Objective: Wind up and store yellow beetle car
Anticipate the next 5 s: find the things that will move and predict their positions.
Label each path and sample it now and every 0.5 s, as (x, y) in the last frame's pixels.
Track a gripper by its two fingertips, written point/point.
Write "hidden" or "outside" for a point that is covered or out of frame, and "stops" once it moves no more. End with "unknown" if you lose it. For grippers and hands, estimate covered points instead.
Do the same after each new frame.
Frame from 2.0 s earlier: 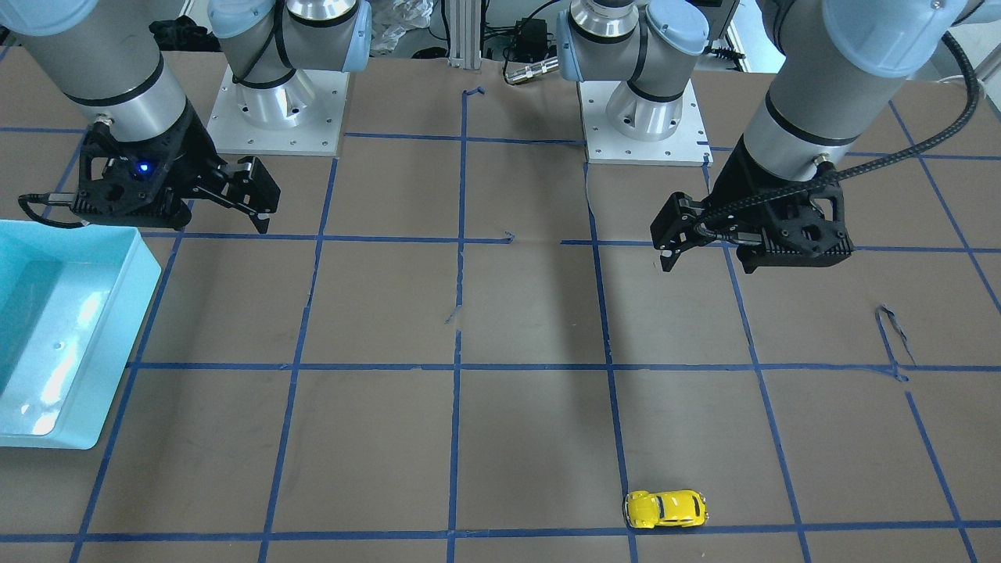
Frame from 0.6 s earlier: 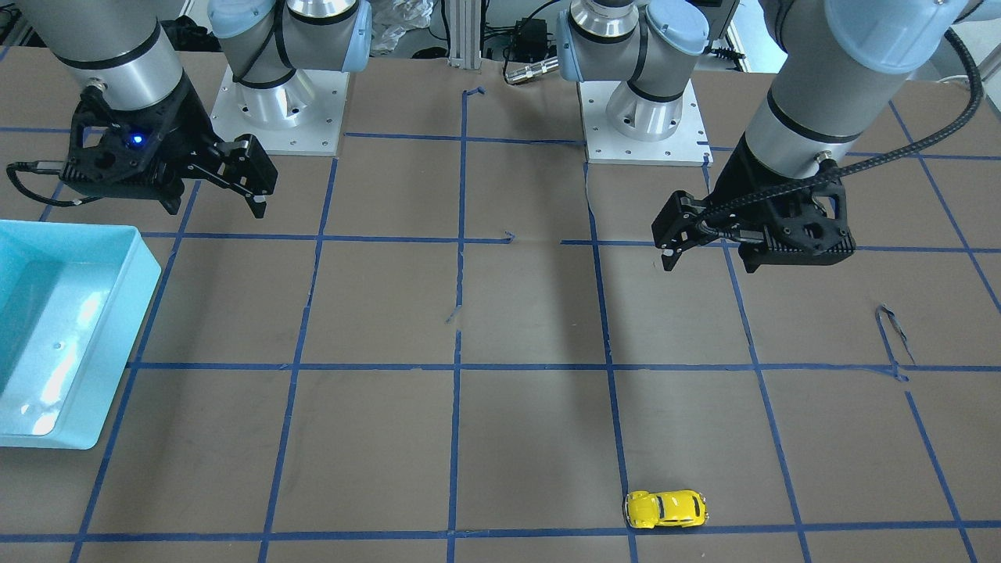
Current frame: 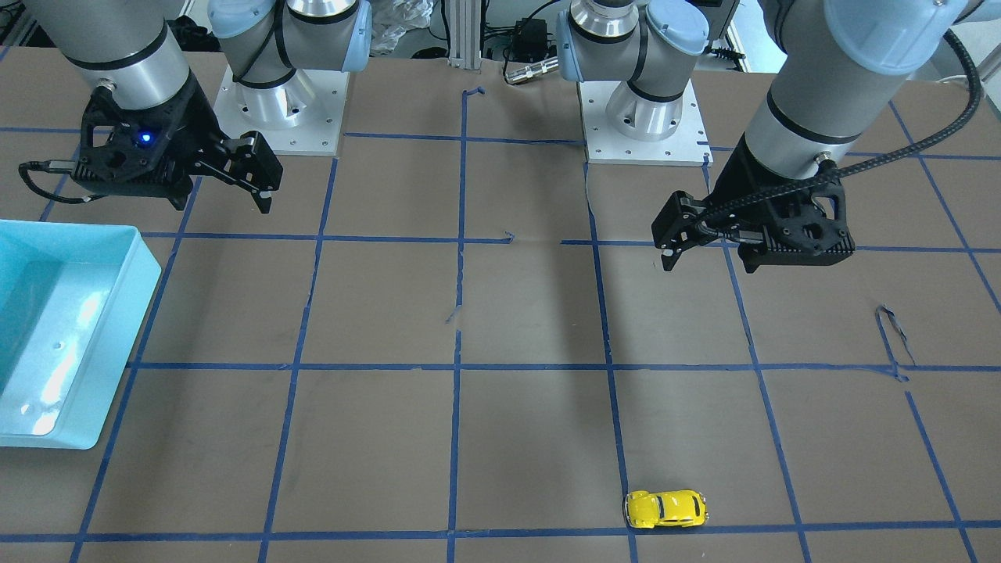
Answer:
robot's left gripper: (741, 266)/(667, 265) (741, 266)/(667, 265) (741, 266)/(667, 265) (740, 266)/(667, 265) (740, 308)/(665, 292) (716, 425)/(658, 376) (698, 515)/(673, 448) (672, 536)/(668, 471) (671, 536)/(666, 473) (671, 532)/(663, 477) (666, 521)/(661, 488)

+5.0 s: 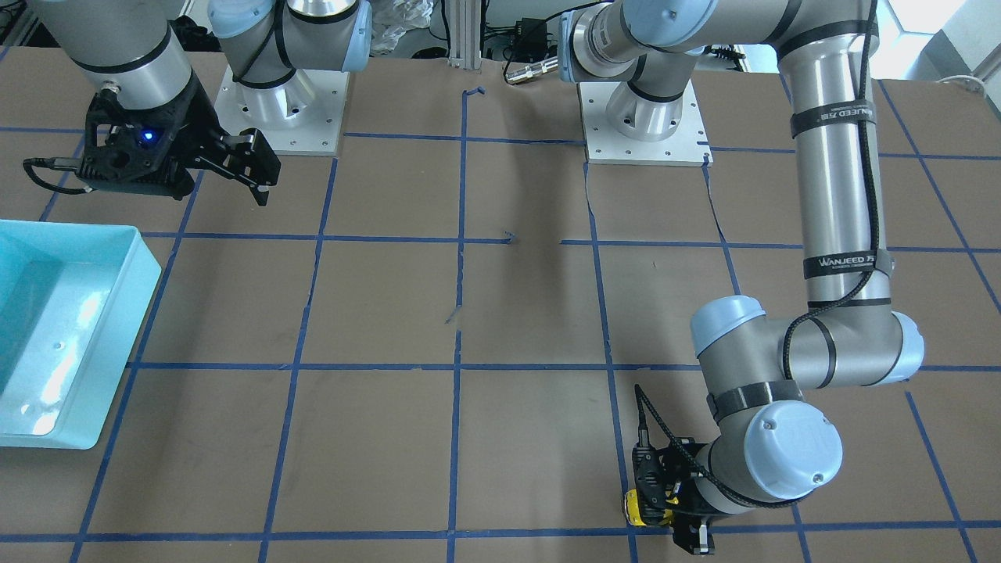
yellow beetle toy car: (666, 508) (666, 508) (673, 508) (682, 507) (690, 507) (704, 507) (718, 507) (734, 507) (744, 506) (755, 505) (639, 510)
robot's left gripper: (667, 522)/(661, 487) (666, 521)/(662, 491) (668, 521)/(664, 490) (678, 520)/(673, 490) (688, 521)/(683, 491) (700, 522)/(695, 491) (717, 522)/(712, 491) (735, 521)/(729, 491) (751, 521)/(744, 491) (757, 520)/(750, 489) (769, 534)/(754, 470)

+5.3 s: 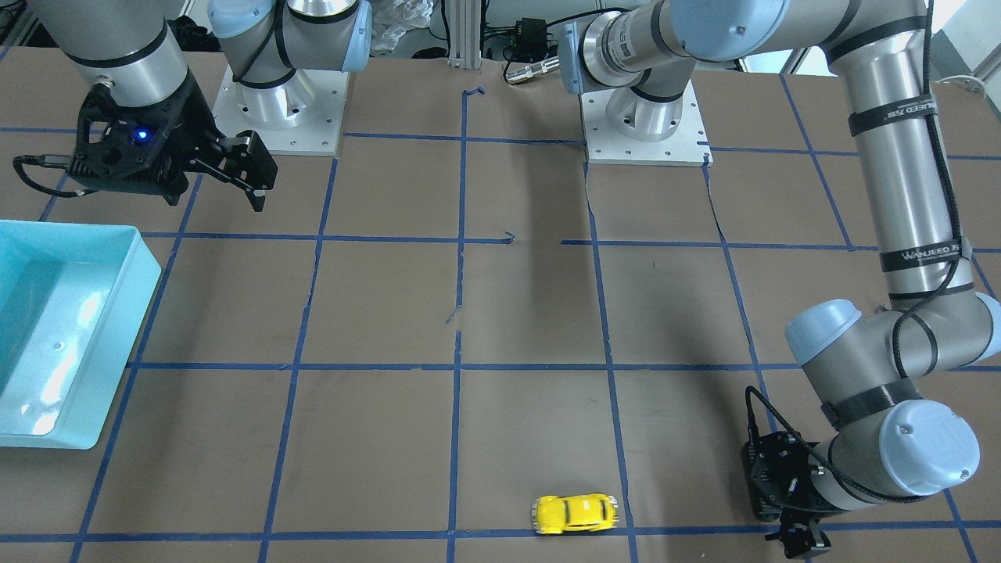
yellow beetle toy car: (574, 513) (334, 529) (141, 542) (62, 547) (30, 549) stops
robot's left gripper: (770, 534)/(755, 469) (778, 530)/(755, 464) (782, 493)/(728, 436) (792, 432)/(715, 406) (750, 318)/(673, 304) (685, 253)/(609, 240) (674, 235)/(599, 223) stops
robot's right gripper: (258, 205)/(181, 200) (258, 206)/(181, 201) (258, 206)/(181, 201) (257, 209)/(179, 204) (240, 240)/(160, 235) (184, 276)/(102, 285) (124, 328)/(36, 353) (87, 367)/outside (59, 409)/outside (15, 449)/outside (25, 467)/outside

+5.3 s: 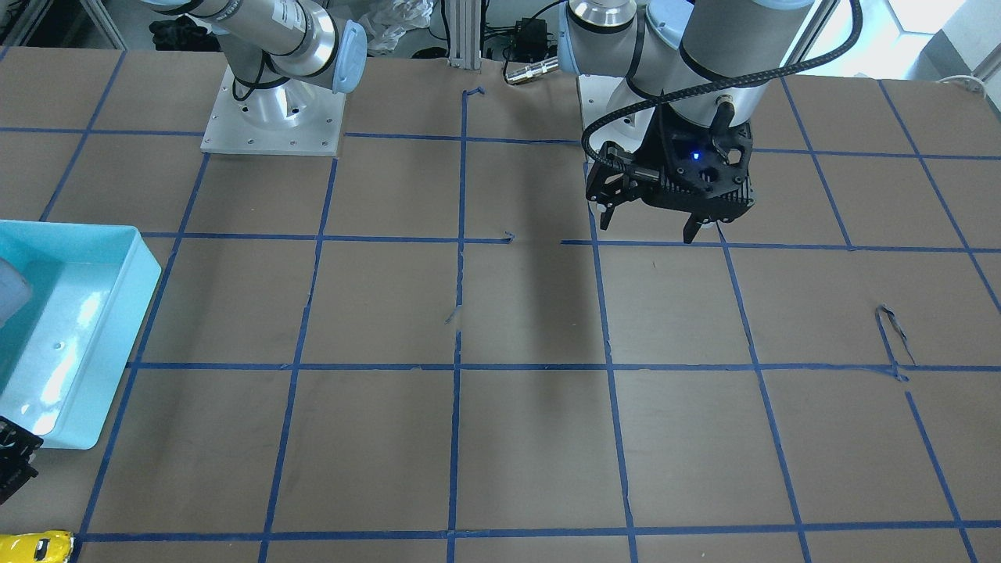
yellow beetle toy car: (30, 549) (30, 549) (30, 549) (31, 549) (32, 550) (33, 550) (21, 523) (7, 492) (4, 437) (11, 377) (33, 359)
robot's right gripper: (27, 475)/outside (29, 495)/outside (34, 508)/outside (45, 516)/outside (40, 526)/outside (25, 532)/outside (3, 541)/outside outside outside outside (28, 332)/(12, 361)

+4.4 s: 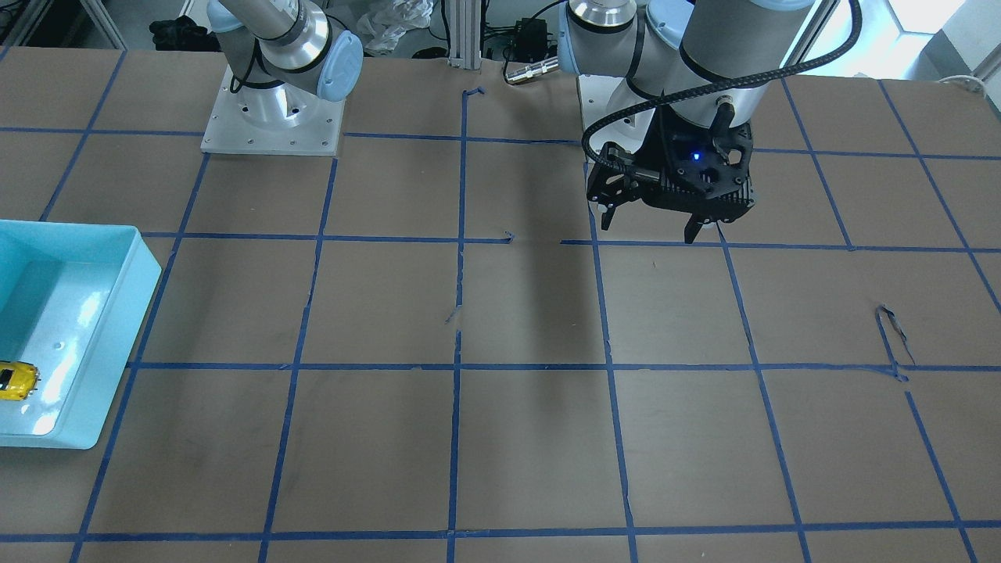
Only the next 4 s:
yellow beetle toy car: (6, 380) (29, 362) (52, 344) stops
robot's left gripper: (682, 238)/(607, 226) (682, 238)/(607, 226) (682, 238)/(607, 226) (682, 238)/(606, 226) (682, 231)/(606, 219) (687, 225)/(609, 212) (688, 227)/(610, 215) (690, 219)/(613, 208) (690, 219)/(613, 207)
robot's right gripper: outside (20, 335)/(2, 364) (50, 326)/(34, 352) (48, 312)/(17, 363) outside (38, 282)/outside (162, 270)/(82, 270) (237, 233)/(157, 229) (240, 195)/(157, 192)

